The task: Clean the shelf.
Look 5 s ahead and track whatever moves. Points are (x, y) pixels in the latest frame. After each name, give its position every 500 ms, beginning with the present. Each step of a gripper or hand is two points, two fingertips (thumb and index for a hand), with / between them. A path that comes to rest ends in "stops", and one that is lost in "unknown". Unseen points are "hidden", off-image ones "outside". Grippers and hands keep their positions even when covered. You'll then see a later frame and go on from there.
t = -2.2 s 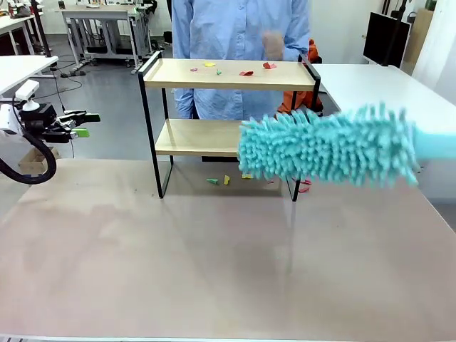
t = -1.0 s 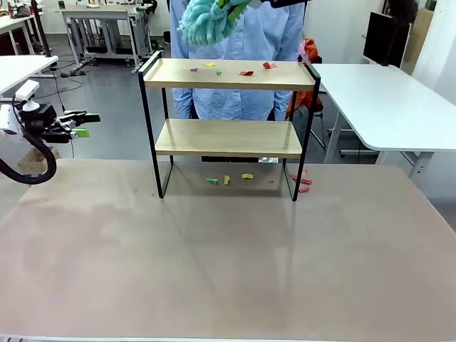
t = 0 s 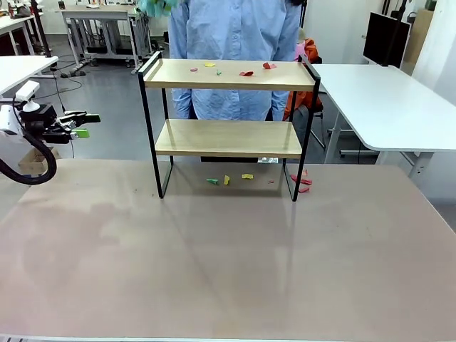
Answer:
teal microfiber duster: (158, 4) (161, 26) (157, 47) (159, 55) (161, 63) (175, 69) (209, 70) (254, 69) (298, 69) (303, 63) (299, 61)
small green paper scrap: (219, 72) (219, 72) (219, 72) (219, 72) (219, 72) (219, 72) (219, 72) hidden hidden (298, 133) (282, 177)
red paper scrap: (269, 66) (269, 66) (269, 66) (269, 66) (269, 66) (269, 66) (269, 66) hidden hidden (280, 168) (280, 168)
robot's right gripper: (163, 4)/outside (160, 42)/(152, 40) (151, 60)/(143, 59) (157, 78)/(150, 77) (157, 85)/(150, 84) (162, 88)/(155, 87) (206, 91)/(200, 90) (250, 93)/(244, 91) (298, 93)/(292, 92) (307, 83)/(301, 82) (301, 85)/(295, 84)

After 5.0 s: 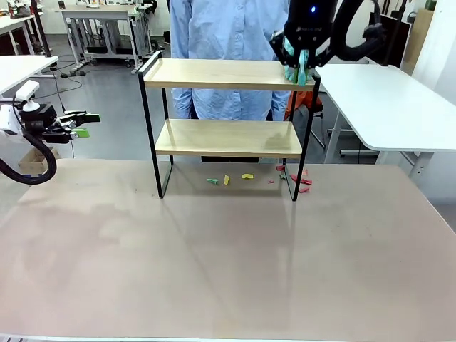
teal microfiber duster: (299, 61) (263, 49) (227, 37) (214, 89) (265, 171) (284, 203) (299, 228) stops
robot's right gripper: (301, 85)/(295, 84) (291, 64)/(285, 64) (272, 69)/(267, 69) (291, 110)/(289, 112) (337, 167)/(336, 171) (375, 212)/(376, 216) stops

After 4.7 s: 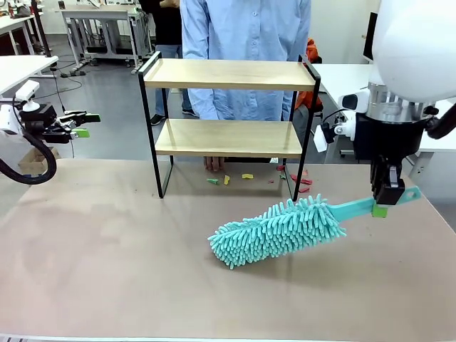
teal microfiber duster: (299, 228) (299, 228) (276, 215) (229, 195) (214, 197) (214, 195) (208, 188) (197, 184) (191, 184) (188, 192) (191, 191)
hand on the left: (225, 155)/(222, 170) (225, 155)/(222, 170) (225, 155)/(222, 170) (217, 121)/(217, 134) outside outside outside outside outside outside outside
robot's right gripper: (376, 214)/(377, 218) (376, 214)/(377, 218) (352, 212)/(351, 216) (281, 214)/(277, 217) (245, 221)/(240, 223) (246, 218)/(241, 220) (222, 217)/(216, 218) (198, 212)/(193, 212) (186, 206)/(181, 207) (179, 223)/(174, 223) (182, 221)/(177, 221)

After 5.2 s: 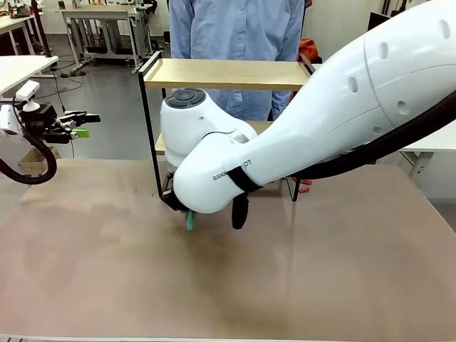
teal microfiber duster: (196, 190) (233, 188) (270, 187) (276, 185) (261, 181) (259, 197) (279, 205) (323, 196) (340, 189) (338, 190) (336, 188)
robot's right gripper: (190, 219)/(185, 218) (237, 216)/(232, 215) (285, 218)/(281, 218) (292, 217)/(287, 217) (273, 209)/(268, 209) (275, 217)/(270, 218) (325, 228)/(321, 230) (415, 201)/(412, 202) (436, 196)/(434, 198) stops

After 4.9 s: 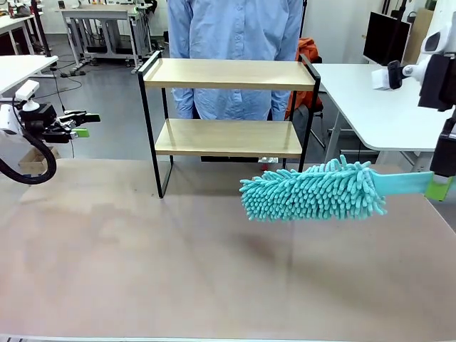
teal microfiber duster: (338, 190) (331, 180) (312, 164) (300, 166) (300, 167) (297, 166) (295, 165) stops
robot's left gripper: (89, 134)/(100, 119) (70, 129)/(83, 114) (78, 140)/(91, 125) (87, 147)/(98, 135) (90, 147)/(100, 135) (111, 147)/(119, 133) (152, 154)/(157, 133) (188, 175)/(188, 149) (203, 189)/(204, 162) (220, 186)/(216, 160) (239, 185)/(234, 162)
robot's right gripper: (434, 197)/(432, 199) (427, 188)/(427, 189) (395, 173)/(397, 174) (381, 166)/(383, 168) (380, 167)/(383, 169) (375, 165)/(378, 167) (367, 166)/(370, 169) stops

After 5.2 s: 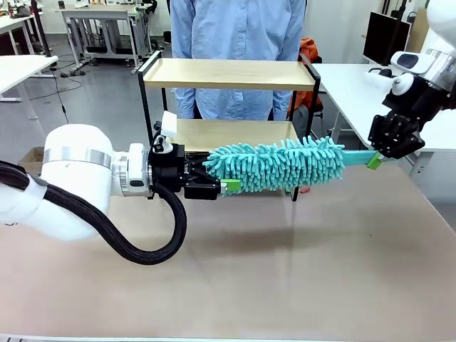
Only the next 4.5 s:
teal microfiber duster: (292, 165) (292, 165) (293, 165) (294, 165) (294, 166) (295, 167) (295, 168) (282, 145) (251, 74) (201, 30)
robot's left gripper: (243, 185)/(239, 166) (246, 180)/(243, 169) (248, 176)/(247, 172) (249, 175)/(247, 172) (248, 176)/(247, 173) (248, 177)/(247, 173) (249, 177)/(247, 173) (240, 164)/(239, 161) (203, 85)/(202, 83) (157, 40)/(155, 40)
robot's right gripper: (365, 167)/(368, 169) (365, 167)/(368, 169) (366, 167)/(369, 170) (366, 167)/(369, 170) (363, 154)/(381, 169) (393, 98)/(412, 113) (448, 60)/(455, 72) stops

